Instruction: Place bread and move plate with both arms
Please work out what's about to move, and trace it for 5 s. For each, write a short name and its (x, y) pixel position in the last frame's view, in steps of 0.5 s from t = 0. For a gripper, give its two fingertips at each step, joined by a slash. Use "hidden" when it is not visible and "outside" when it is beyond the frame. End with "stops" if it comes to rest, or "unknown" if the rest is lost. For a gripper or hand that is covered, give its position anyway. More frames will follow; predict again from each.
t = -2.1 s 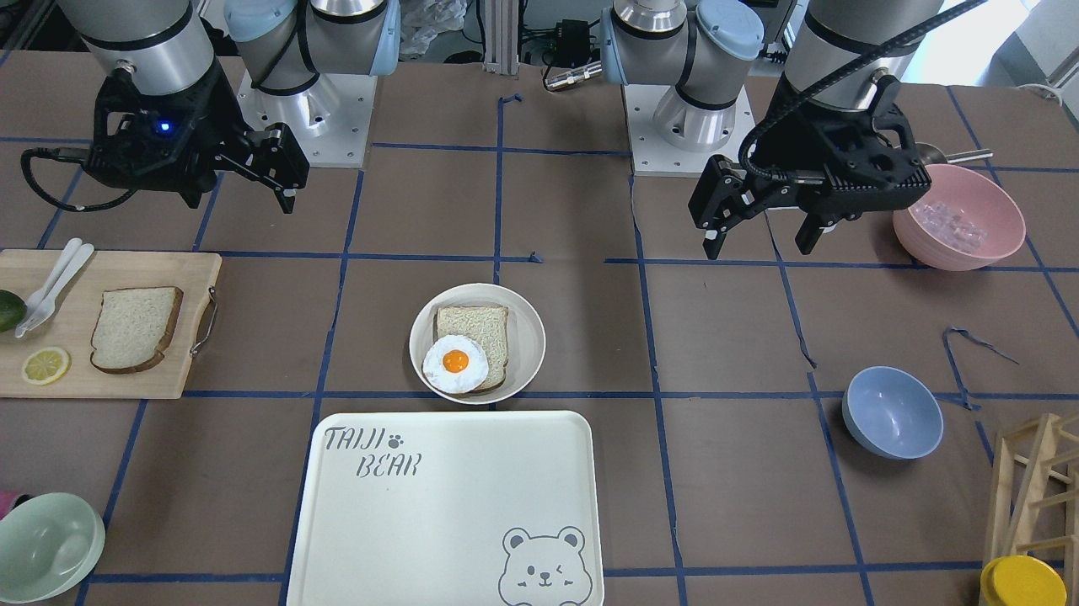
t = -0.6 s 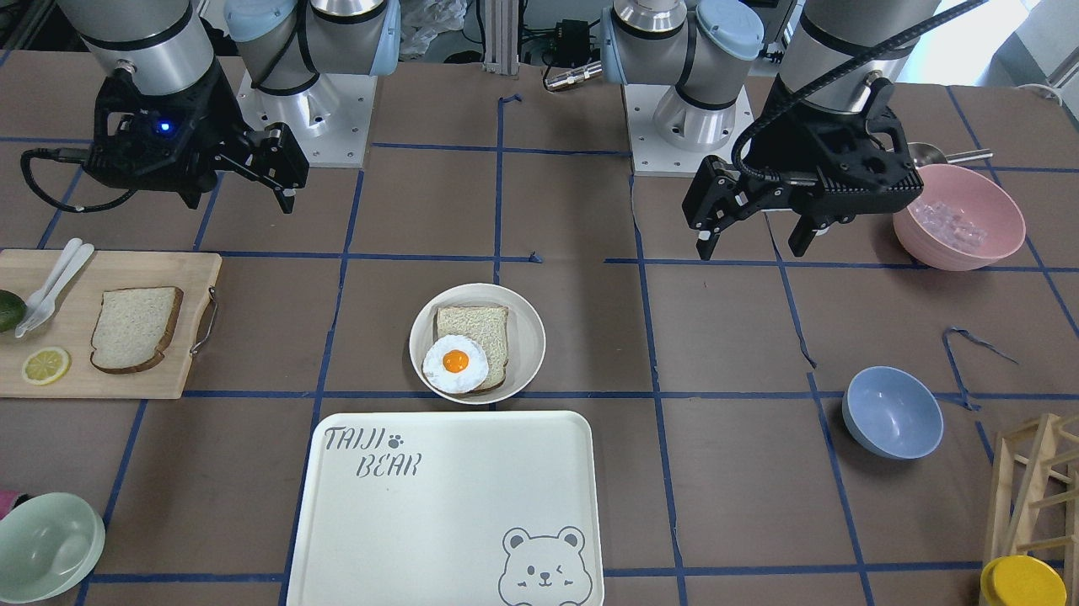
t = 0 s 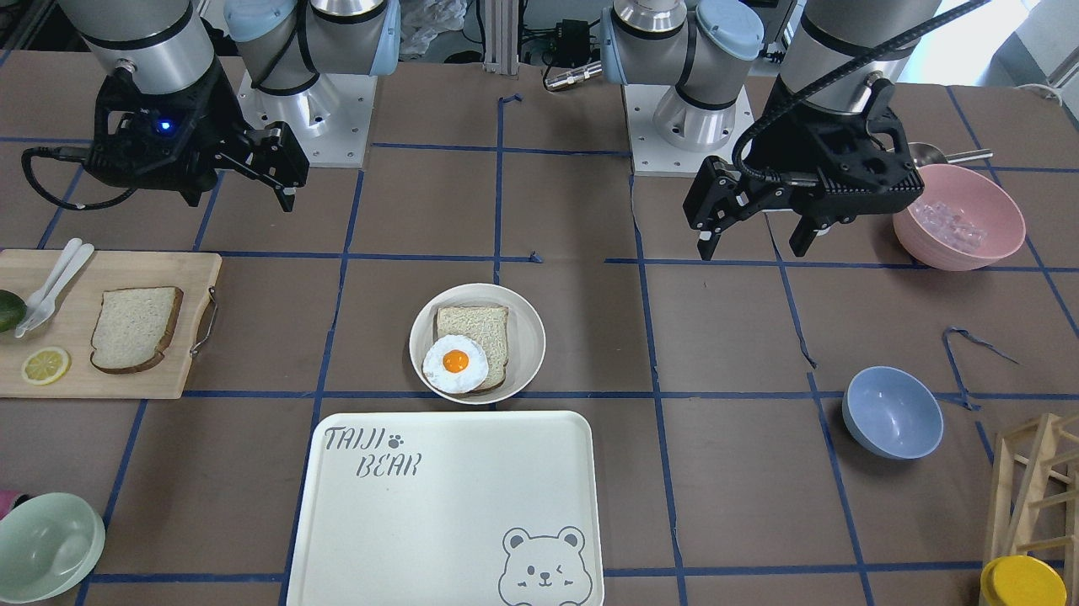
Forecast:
robot's right gripper: (287, 205)/(202, 201) (287, 205)/(202, 200) (282, 207)/(196, 202) (215, 228)/(132, 214) (181, 271)/(111, 249) (166, 325)/(113, 303) (167, 348)/(135, 334) (165, 354)/(136, 341) (164, 355)/(138, 344) (165, 355)/(141, 345) (145, 348)/(143, 347)

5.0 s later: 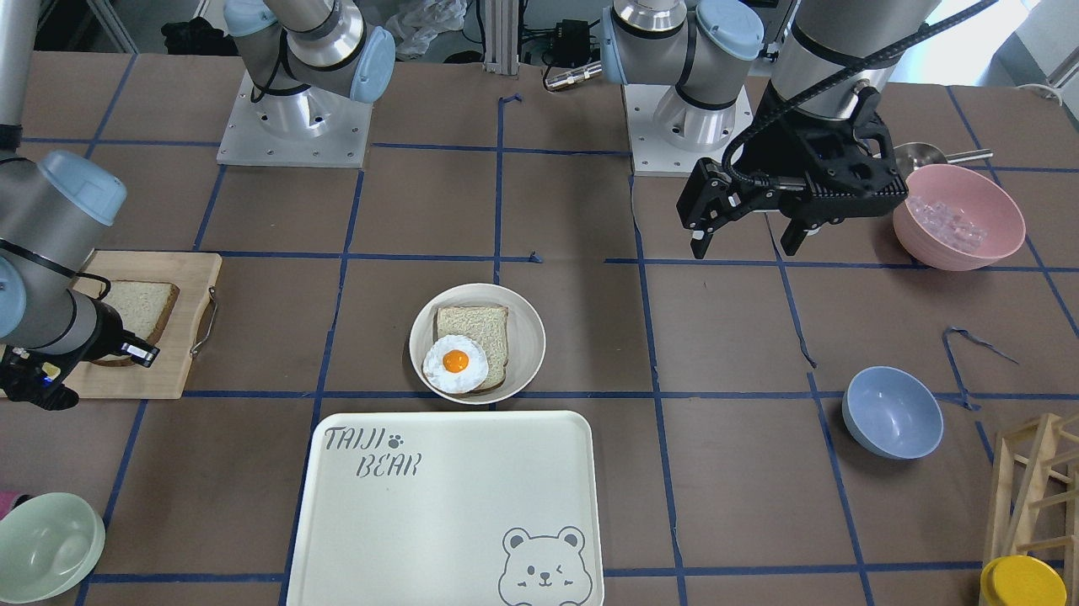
bread slice with brown crust: (130, 322) (120, 318) (111, 315) (130, 311) (203, 310) (316, 315) (429, 321) (456, 326) (464, 333) (466, 340) (469, 347)
robot's right gripper: (143, 347)/(142, 347) (128, 341)/(126, 341) (100, 327)/(99, 326) (126, 319)/(124, 318) (251, 313)/(250, 312) (384, 320)/(383, 319) (446, 323)/(445, 322) (465, 331)/(464, 330) (468, 334)/(467, 333) (475, 356)/(474, 355) (480, 366)/(477, 364)

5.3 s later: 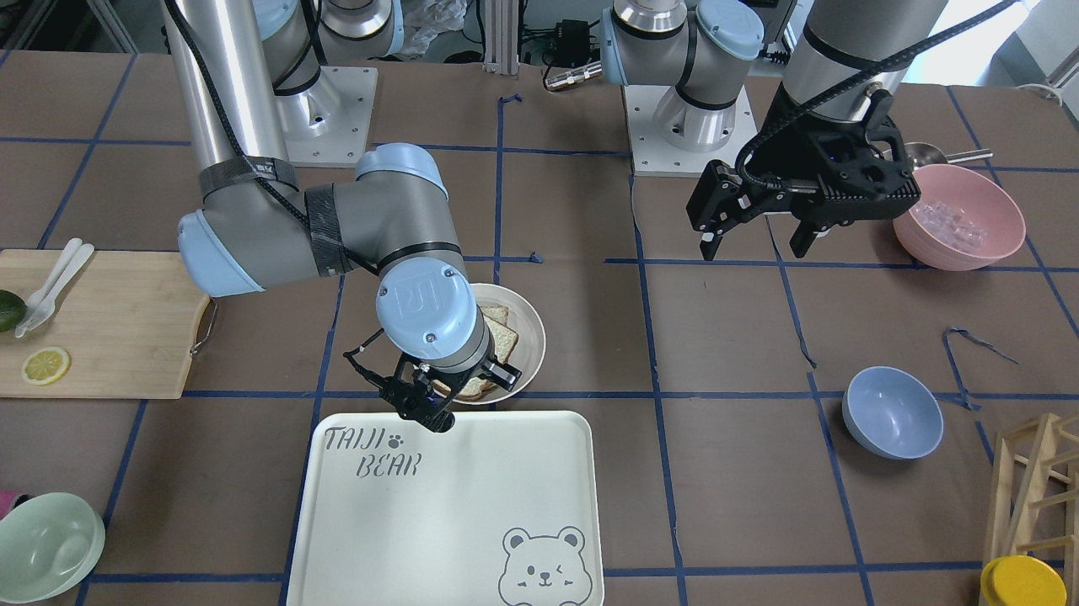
bread slice with brown crust: (470, 352) (471, 352) (472, 352) (472, 352) (472, 352) (471, 352) (471, 354) (471, 359) (469, 367) (467, 373) (465, 378)
robot's left gripper: (788, 251)/(707, 254) (784, 251)/(703, 254) (716, 288)/(645, 294) (630, 323)/(567, 329) (594, 334)/(537, 342) (575, 340)/(529, 347) (560, 345)/(520, 349) (540, 347)/(529, 348) (538, 349)/(531, 350) stops
robot's right gripper: (492, 370)/(461, 351) (485, 367)/(429, 339) (392, 345)/(320, 329) (323, 295)/(244, 290) (303, 281)/(223, 274) (298, 255)/(217, 248) (294, 224)/(212, 221) (282, 221)/(197, 221) stops

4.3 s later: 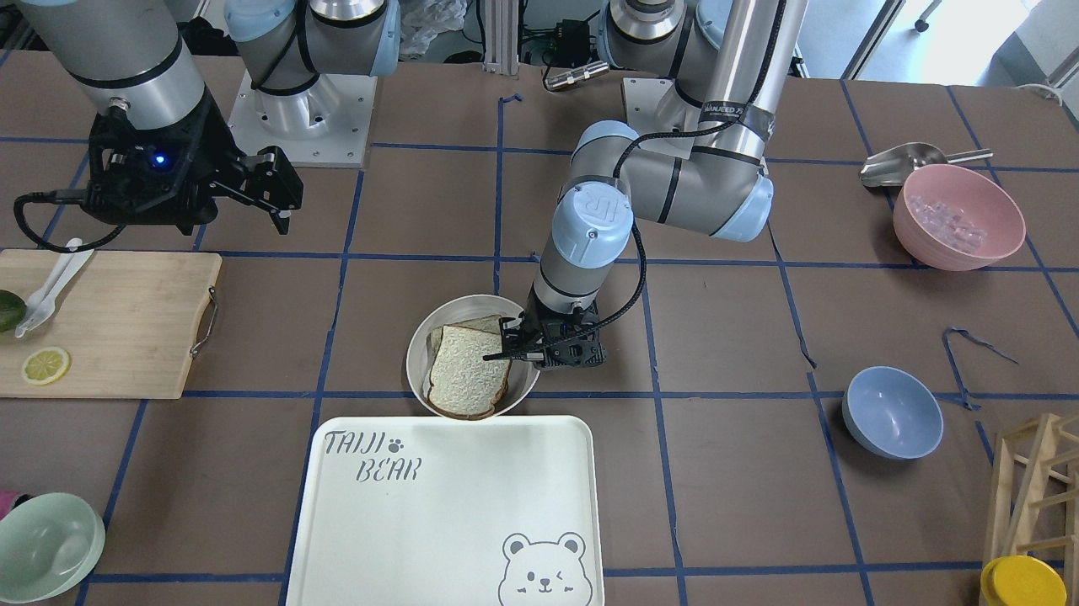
bread slice with brown crust: (467, 372) (466, 377) (468, 381) (473, 384) (478, 381) (482, 418) (486, 466) (478, 513) (462, 552) (452, 549) (452, 549)
round white plate: (474, 357) (473, 360) (474, 363) (477, 364) (481, 362) (483, 398) (485, 443) (477, 488) (462, 527) (448, 525) (448, 525)
pale bread slice: (467, 360) (467, 364) (468, 366) (470, 367) (474, 364) (476, 399) (477, 443) (469, 488) (455, 527) (443, 525) (443, 525)
fried egg: hidden hidden hidden hidden hidden hidden (469, 498) (460, 524) (445, 564) (435, 561) (435, 561)
robot's left gripper: (537, 352)/(531, 353) (536, 354)/(530, 355) (532, 353)/(526, 354) (538, 351)/(533, 351) (542, 349)/(537, 349) (548, 358)/(544, 358) (553, 412)/(548, 413) (547, 494)/(542, 495) (521, 502)/(516, 503) (531, 502)/(505, 508) (595, 450)/(532, 458)

